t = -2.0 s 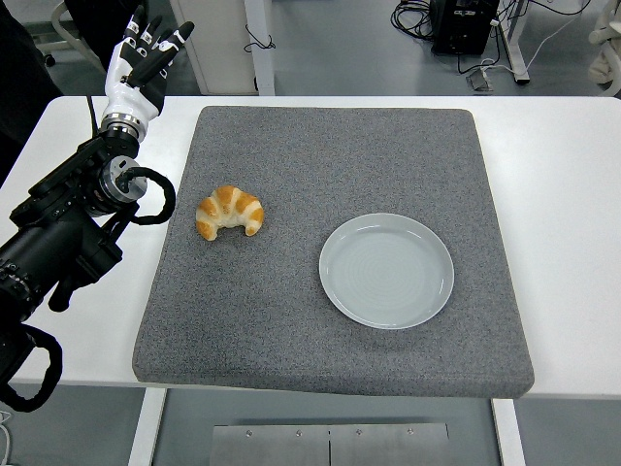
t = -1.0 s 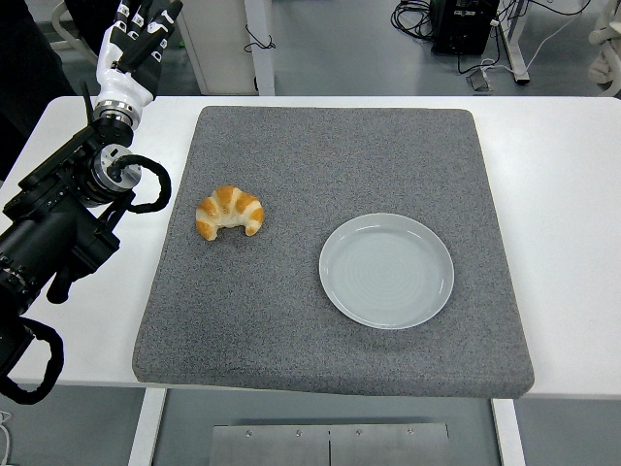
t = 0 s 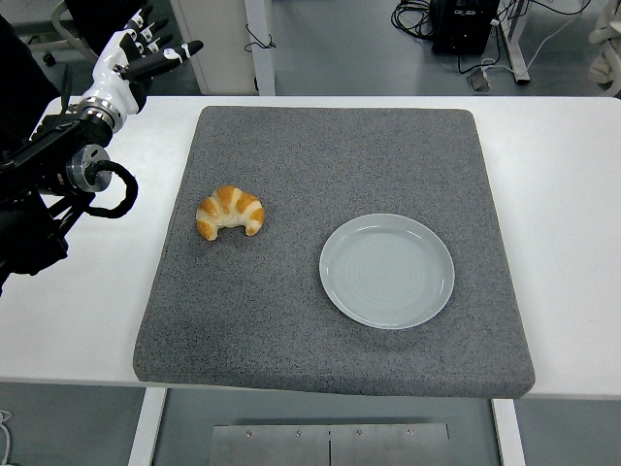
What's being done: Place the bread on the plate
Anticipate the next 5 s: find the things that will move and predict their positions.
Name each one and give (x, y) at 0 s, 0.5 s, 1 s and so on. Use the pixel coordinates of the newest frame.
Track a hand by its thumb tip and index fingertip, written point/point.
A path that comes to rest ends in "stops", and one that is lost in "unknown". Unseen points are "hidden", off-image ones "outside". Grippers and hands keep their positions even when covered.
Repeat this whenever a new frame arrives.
golden croissant: (230, 211) (230, 211) (230, 211) (230, 211) (230, 211) (230, 211) (230, 211) (237, 206) (234, 164) (251, 104) (316, 105)
black and white robot hand: (201, 44)/(150, 7) (240, 86)/(194, 12) (243, 157)/(235, 62) (241, 201)/(251, 111) (224, 230)/(244, 144) (225, 240)/(246, 157) (234, 234)/(250, 161) (245, 223)/(260, 185) (240, 183)/(257, 146) (259, 124)/(279, 83) (320, 129)/(349, 88)

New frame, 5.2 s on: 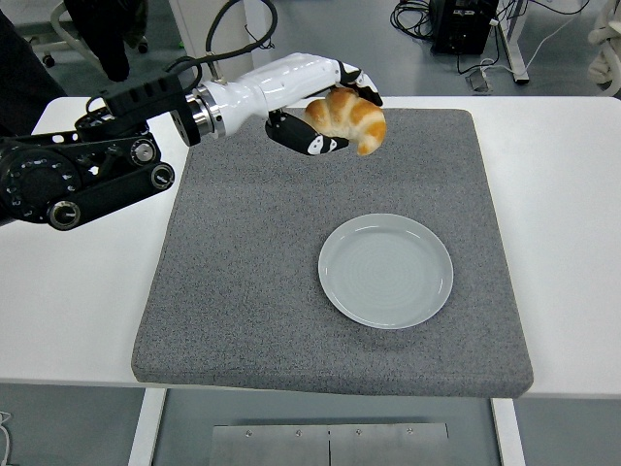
golden croissant: (346, 118) (386, 161) (397, 207) (385, 243) (378, 259) (376, 267) (379, 270) stops
black and white robot hand: (348, 143)/(381, 104) (386, 183)/(424, 150) (395, 227)/(436, 197) (383, 260)/(425, 232) (376, 274)/(417, 248) (376, 281)/(415, 257) (381, 283)/(419, 257) (378, 291)/(436, 236) (385, 286)/(443, 207) (392, 188)/(417, 81) (369, 112)/(354, 17)

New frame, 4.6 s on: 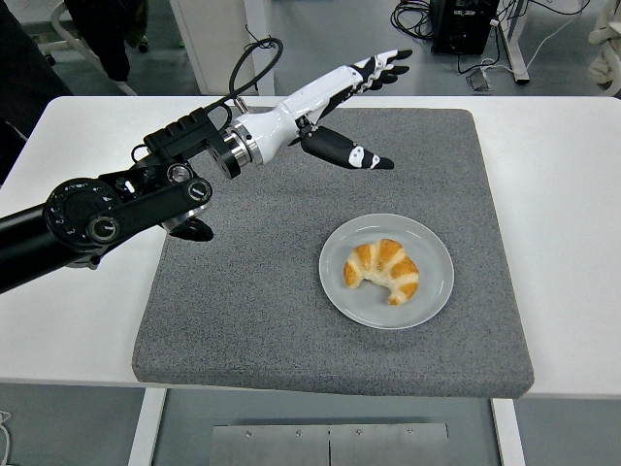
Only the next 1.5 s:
black and white robot hand: (393, 165)/(410, 52) (364, 100)/(341, 9) (322, 68)/(281, 0) (253, 56)/(210, 18)

